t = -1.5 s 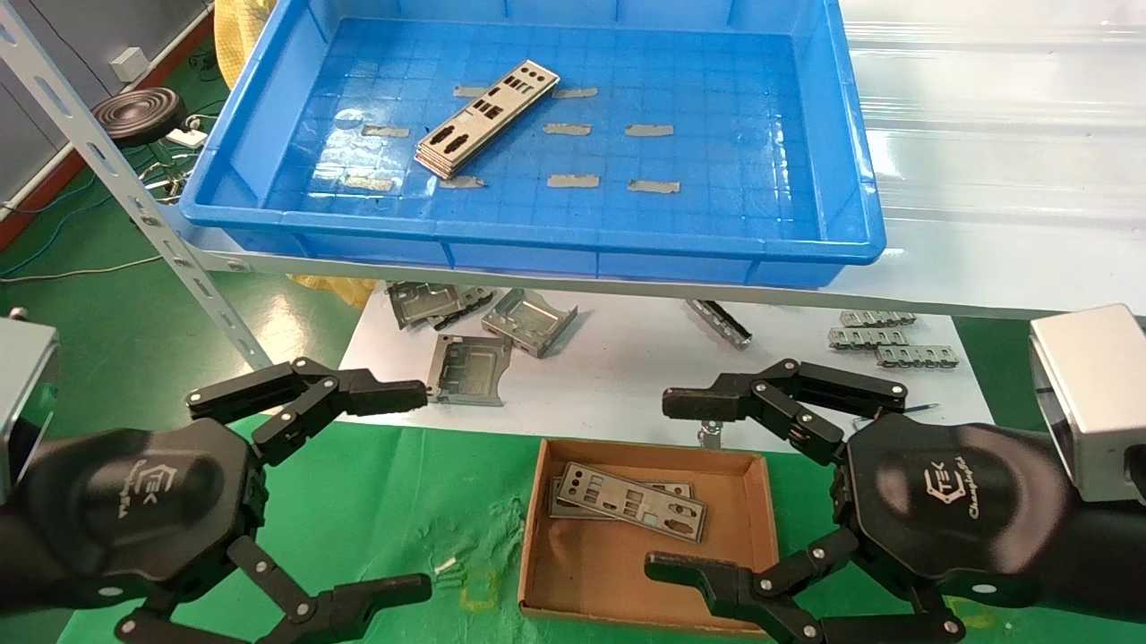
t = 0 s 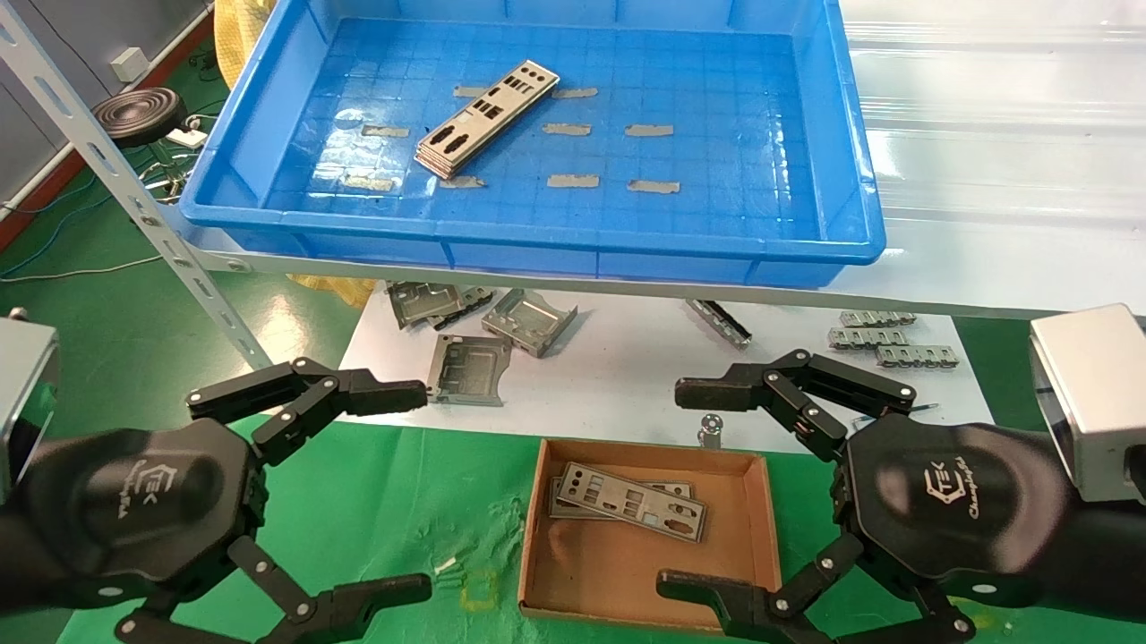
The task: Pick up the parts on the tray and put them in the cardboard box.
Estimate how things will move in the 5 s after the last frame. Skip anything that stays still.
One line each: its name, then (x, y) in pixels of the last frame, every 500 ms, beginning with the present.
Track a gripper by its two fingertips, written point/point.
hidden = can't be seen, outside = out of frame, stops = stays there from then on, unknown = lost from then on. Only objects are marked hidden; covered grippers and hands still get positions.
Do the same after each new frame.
robot's right gripper: (671, 593)/(675, 400) (671, 593)/(675, 400) (671, 593)/(675, 400) (671, 593)/(675, 400) (669, 590)/(673, 402) (654, 565)/(660, 417) (639, 518)/(642, 451) (636, 492)/(637, 475) stops

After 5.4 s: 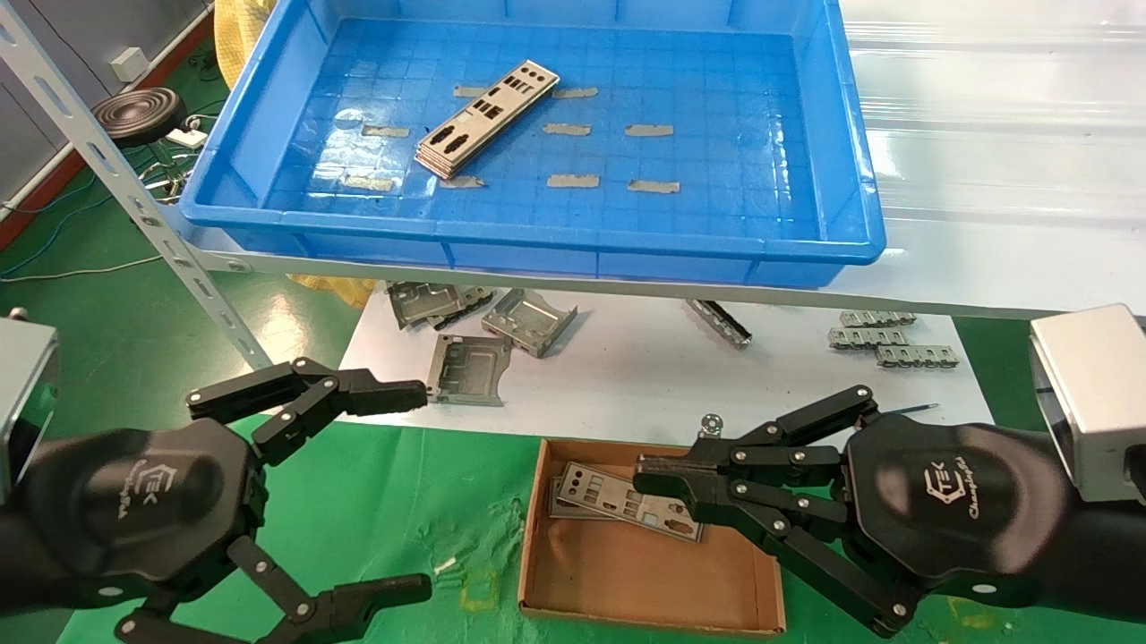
robot's left gripper: (418, 565)/(416, 412) (483, 368)/(464, 254) (557, 158)/(518, 84) (551, 88)/(499, 31) (544, 112)/(492, 61) (538, 115)/(485, 70) (533, 112)/(490, 76) (533, 98)/(508, 77) (524, 76)/(503, 58) (520, 82)/(498, 66) (524, 101)/(503, 85)
robot's right gripper: (636, 488)/(637, 478) (636, 493)/(638, 474) (640, 523)/(644, 447) (656, 569)/(662, 415) (669, 591)/(674, 401) stops

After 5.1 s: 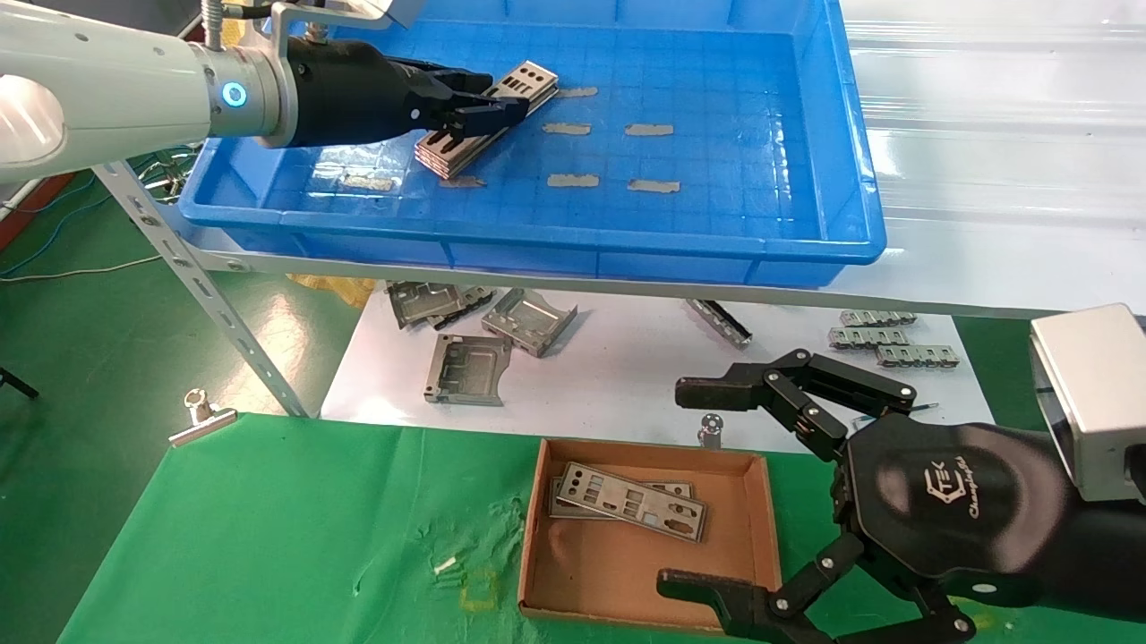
metal I/O shield plate: (487, 115) (487, 118) (485, 113) (499, 117) (542, 145) (587, 269) (633, 458) (628, 538) (626, 510) stops
metal I/O shield plate: (487, 118) (487, 122) (485, 117) (482, 118) (483, 136) stops
robot's left gripper: (525, 104)/(503, 87) (528, 104)/(498, 80) (526, 102)/(499, 81) (522, 53)/(502, 37) (572, 80)/(555, 58) (613, 301)/(611, 266) (655, 496)/(659, 462) (654, 551)/(659, 520) (656, 522)/(660, 490) (673, 492)/(667, 436) (673, 486)/(654, 407)

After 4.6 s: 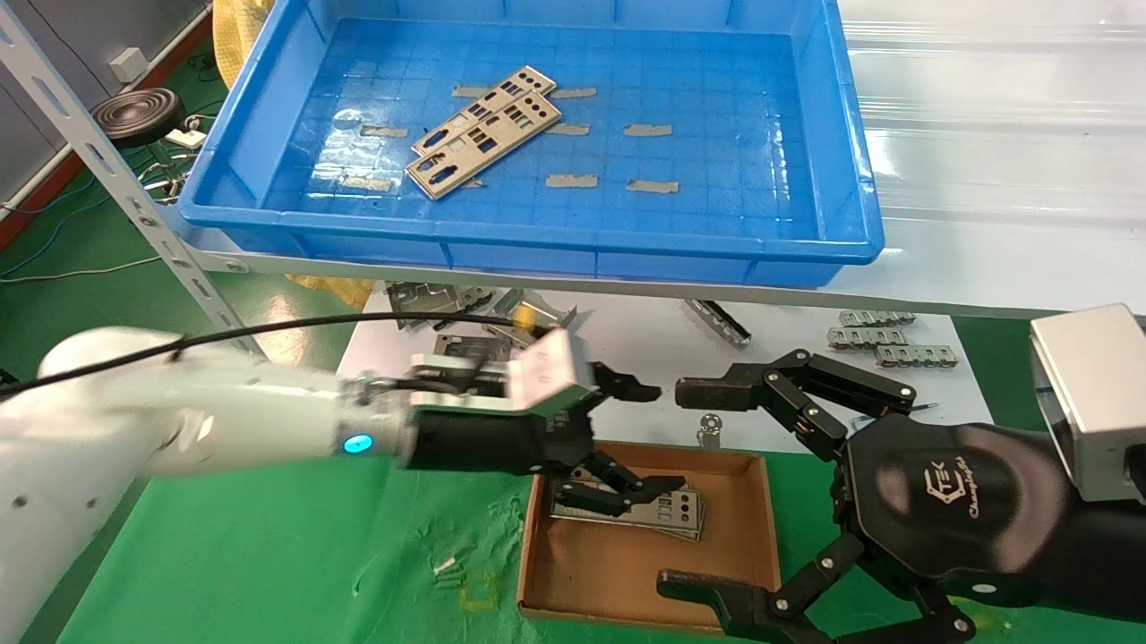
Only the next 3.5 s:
robot's left gripper: (676, 488)/(666, 426) (671, 486)/(651, 405) (637, 471)/(614, 383) (575, 463)/(552, 366) (495, 490)/(480, 373) (419, 568)/(417, 415) (407, 586)/(409, 426) (412, 578)/(412, 421)

